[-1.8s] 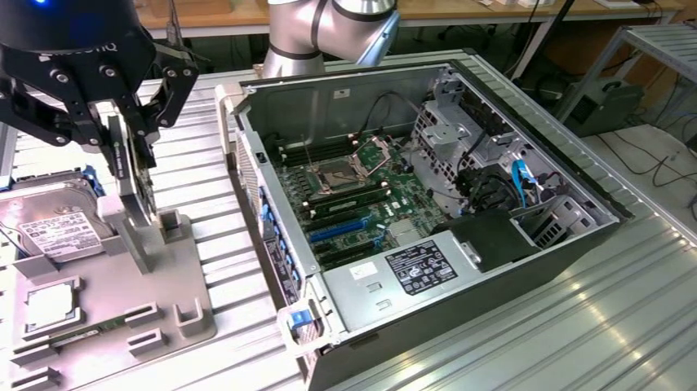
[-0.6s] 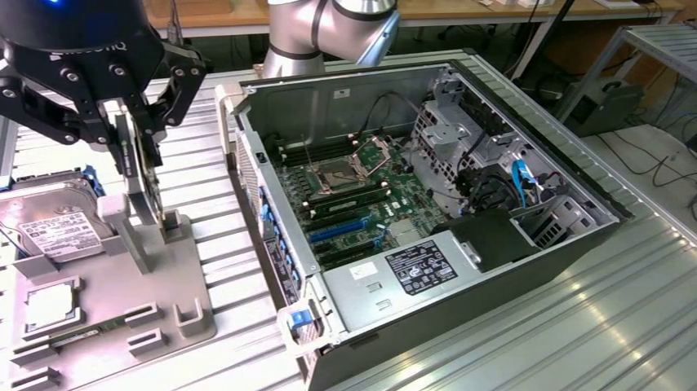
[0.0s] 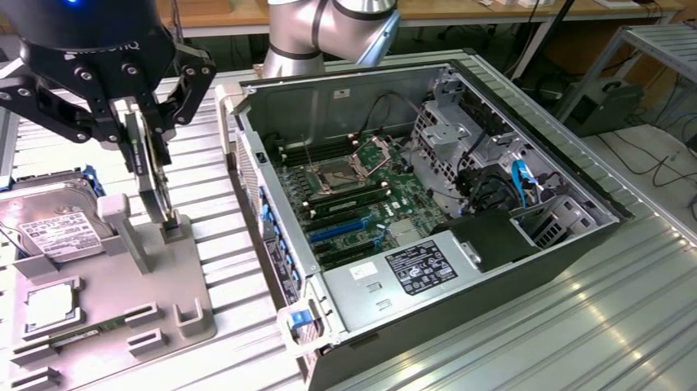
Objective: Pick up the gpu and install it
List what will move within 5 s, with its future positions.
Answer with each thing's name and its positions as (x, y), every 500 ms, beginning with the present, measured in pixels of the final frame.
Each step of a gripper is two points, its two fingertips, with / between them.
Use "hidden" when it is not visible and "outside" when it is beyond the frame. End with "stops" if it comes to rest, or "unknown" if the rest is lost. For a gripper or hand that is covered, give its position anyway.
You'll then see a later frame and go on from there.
graphics card: (149, 164) (158, 162) (167, 161) (175, 159) (184, 156) (192, 154) (200, 153) (208, 152) (217, 150) (225, 148) (233, 147)
gripper: (162, 160)/(139, 165) (171, 158)/(148, 163) (179, 157)/(157, 161) (188, 155)/(166, 160) (196, 154)/(174, 158) (203, 152)/(182, 157) (212, 151)/(190, 155) (218, 149)/(198, 154) (226, 148)/(206, 152) (233, 147)/(213, 151) (240, 145)/(220, 150)

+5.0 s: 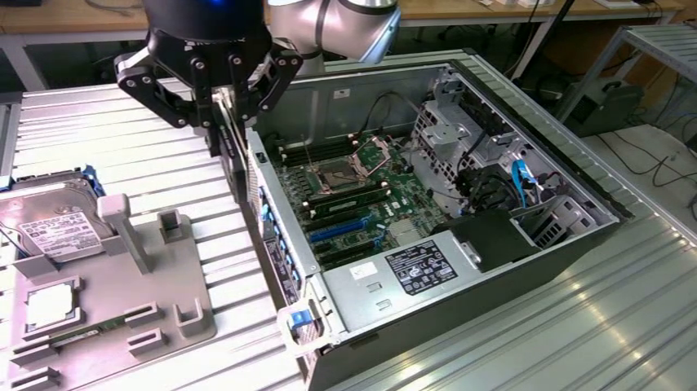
graphics card: (233, 147) (241, 145) (249, 144) (258, 143) (263, 142) (269, 140) (276, 139) (283, 138) (292, 137) (299, 135) (306, 134)
gripper: (240, 145)/(220, 150) (246, 144)/(227, 148) (253, 143)/(234, 147) (260, 142)/(241, 146) (266, 141)/(247, 145) (272, 140)/(254, 144) (278, 139)/(260, 142) (284, 137)/(266, 141) (292, 136)/(275, 140) (299, 135)/(282, 138) (306, 133)/(289, 137)

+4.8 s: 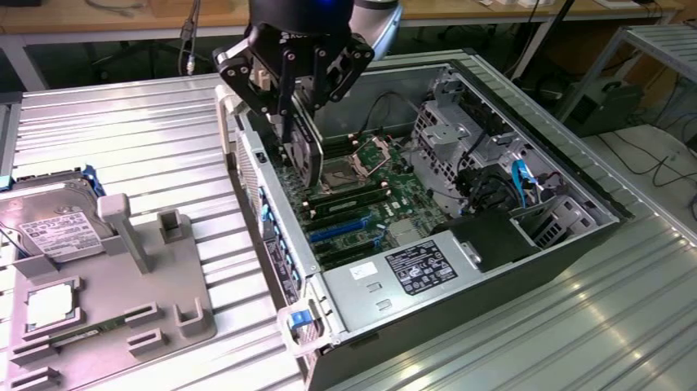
graphics card: (304, 135) (309, 134) (314, 134) (318, 133) (323, 132) (328, 132) (333, 131) (338, 130) (343, 129) (347, 129) (352, 128)
gripper: (303, 134)/(286, 138) (311, 132)/(294, 136) (315, 132)/(298, 135) (319, 131)/(302, 135) (322, 130)/(305, 134) (326, 129)/(310, 133) (336, 127)/(321, 131) (339, 126)/(324, 130) (342, 126)/(327, 130) (345, 125)/(330, 129) (348, 125)/(332, 128)

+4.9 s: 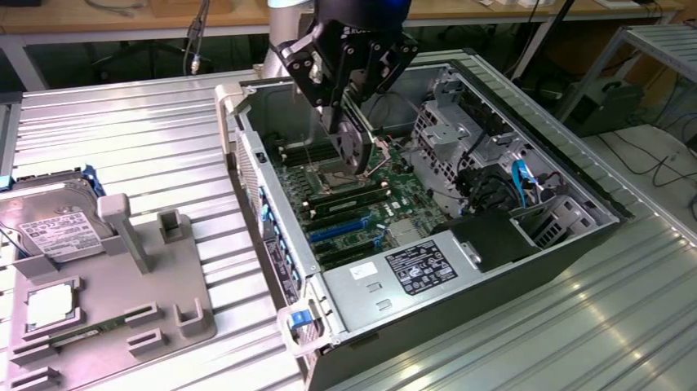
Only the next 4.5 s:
graphics card: (351, 128) (355, 127) (359, 127) (364, 126) (368, 125) (372, 124) (376, 124) (380, 123) (385, 122) (388, 122)
gripper: (347, 125)/(332, 128) (351, 124)/(336, 128) (357, 123)/(342, 127) (361, 122)/(346, 126) (366, 121)/(351, 125) (369, 121)/(355, 124) (373, 120)/(358, 124) (376, 120)/(361, 123) (380, 119)/(366, 122) (385, 118)/(370, 121)

